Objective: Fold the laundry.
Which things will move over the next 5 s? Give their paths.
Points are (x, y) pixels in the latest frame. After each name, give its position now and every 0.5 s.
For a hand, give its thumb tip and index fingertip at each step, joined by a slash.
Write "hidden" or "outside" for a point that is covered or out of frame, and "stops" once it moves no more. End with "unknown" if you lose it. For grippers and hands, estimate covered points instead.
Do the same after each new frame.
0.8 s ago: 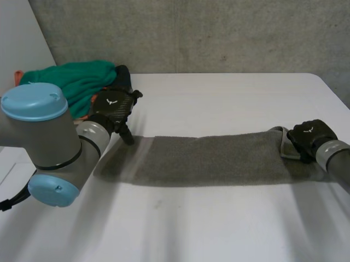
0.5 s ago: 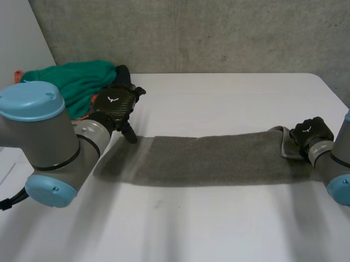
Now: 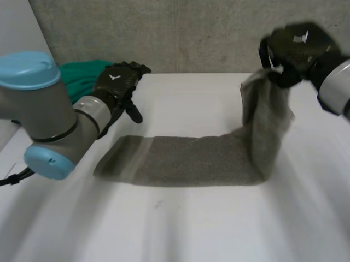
gray towel: (205, 146) (219, 117) (181, 133) (155, 142) (147, 145) (167, 165) (180, 55) (182, 147) (177, 148) (181, 147) (198, 144)
left robot hand: (139, 121)/(149, 70) (182, 153)/(192, 116) (156, 136)/(165, 111) (134, 126)/(142, 109) (122, 124)/(130, 107) (126, 154)/(133, 136) (112, 33)/(118, 20) (133, 166)/(139, 118) (114, 153)/(129, 125) (104, 129)/(119, 117) (91, 117)/(100, 107)
right robot hand: (275, 81)/(266, 67) outside outside (274, 126)/(268, 105) (223, 159)/(221, 130) (255, 153)/(244, 139) (254, 43)/(247, 26) (255, 159)/(244, 144) (254, 165)/(242, 150) (263, 157)/(253, 143) (309, 134)/(290, 120)

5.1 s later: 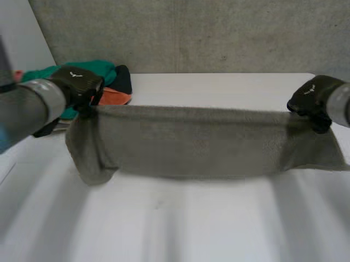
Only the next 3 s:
gray towel: (201, 143) (194, 142) (187, 142) (196, 155) (206, 167) (212, 156) (206, 46)
left robot hand: (87, 115)/(96, 106) (99, 140)/(107, 120) (110, 164)/(119, 134) (99, 178)/(112, 153) (87, 192)/(104, 172) (78, 203)/(98, 187) outside
right robot hand: (319, 129)/(299, 115) (300, 147)/(284, 132) (281, 164)/(270, 150) (294, 180)/(281, 167) (308, 195)/(292, 185) (322, 182)/(306, 172) (340, 49)/(334, 36)

